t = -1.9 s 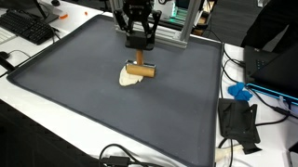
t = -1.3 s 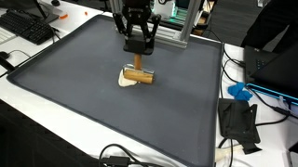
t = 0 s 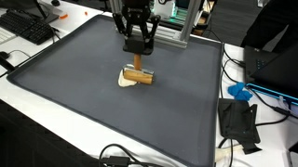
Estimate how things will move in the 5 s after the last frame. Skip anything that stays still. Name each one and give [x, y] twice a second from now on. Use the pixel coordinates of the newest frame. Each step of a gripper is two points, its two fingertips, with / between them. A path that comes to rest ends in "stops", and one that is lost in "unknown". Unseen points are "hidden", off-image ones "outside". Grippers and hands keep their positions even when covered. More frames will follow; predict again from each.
wooden roller: [138, 72] [138, 72] [136, 78] [137, 74] [140, 63] [140, 61] [141, 61] [141, 58] [141, 56] [142, 53] [144, 51]
gripper: [131, 48]/[144, 49] [131, 48]/[144, 50] [130, 53]/[142, 55] [130, 49]/[143, 51] [132, 42]/[144, 43] [132, 40]/[144, 41] [133, 41]/[145, 42] [133, 39]/[145, 40] [133, 35]/[145, 36] [133, 31]/[147, 33] [136, 30]/[148, 32]

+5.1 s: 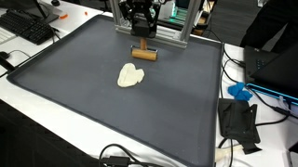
wooden roller: [144, 51] [145, 49] [145, 47] [144, 37] [152, 21] [167, 10] [173, 4] [172, 5] stops
gripper: [135, 30]/[149, 32] [137, 30]/[148, 31] [138, 27]/[148, 29] [137, 13]/[148, 15] outside outside outside outside outside stops

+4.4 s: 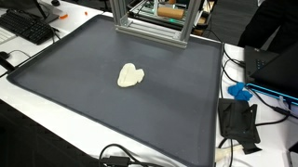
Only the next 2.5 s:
gripper: outside outside outside outside outside [135, 0]/[160, 3]

